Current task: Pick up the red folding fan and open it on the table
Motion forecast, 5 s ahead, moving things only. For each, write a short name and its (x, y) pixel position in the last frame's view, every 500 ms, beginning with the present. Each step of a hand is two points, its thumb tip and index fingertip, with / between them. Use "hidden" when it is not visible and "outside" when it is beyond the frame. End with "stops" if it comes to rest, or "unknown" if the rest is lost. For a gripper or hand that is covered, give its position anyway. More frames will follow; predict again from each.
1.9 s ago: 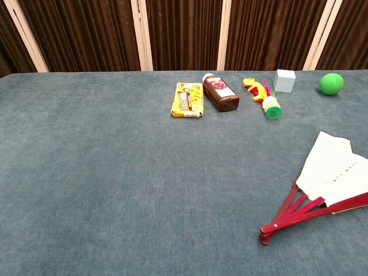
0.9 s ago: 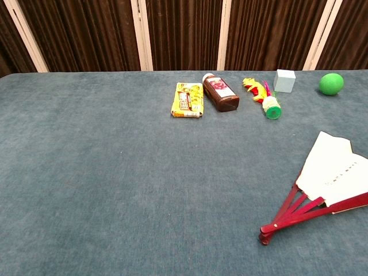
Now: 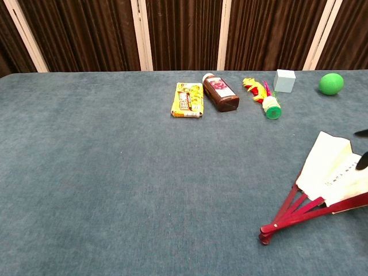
red folding fan with white paper: (327, 184) (327, 184) (328, 184) (329, 186) (329, 183) (329, 182) (327, 178) (335, 145) (308, 79) (246, 35) (195, 63)
right robot hand: (367, 217)/(358, 168) (363, 230)/(342, 184) (352, 223)/(336, 189) (350, 215)/(339, 189) (348, 208)/(348, 194) (343, 210)/(344, 197) (343, 202)/(344, 191) (359, 144)/(360, 136) (335, 68)/(333, 59) (273, 20)/(271, 9) (224, 47)/(220, 37)

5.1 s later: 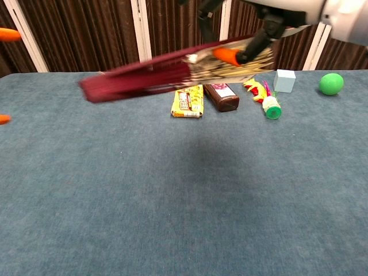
red folding fan with white paper: (185, 68) (135, 60) (124, 68) (129, 62) (135, 51) (164, 53) (168, 53) (159, 60) (130, 94) (136, 99) (124, 120)
left robot hand: (9, 118)/(20, 36) (74, 125)/(86, 60) (125, 126)/(116, 74) (136, 118)/(125, 95) (118, 112)/(109, 94) (85, 94)/(76, 78) (68, 86)/(56, 71) (66, 74)/(59, 61) (56, 67)/(53, 54) (49, 84)/(50, 73) (21, 120)/(31, 56)
right robot hand: (214, 52)/(210, 42) (162, 43)/(158, 32) (144, 32)/(143, 20) (150, 16)/(148, 4) (181, 12)/(179, 1) (230, 7)/(229, 0) (247, 12)/(246, 0) (248, 55)/(246, 0) (299, 68)/(268, 13) (338, 58)/(327, 2) outside

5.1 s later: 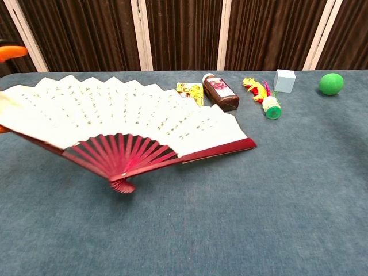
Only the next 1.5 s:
red folding fan with white paper: (121, 125) (122, 145) stops

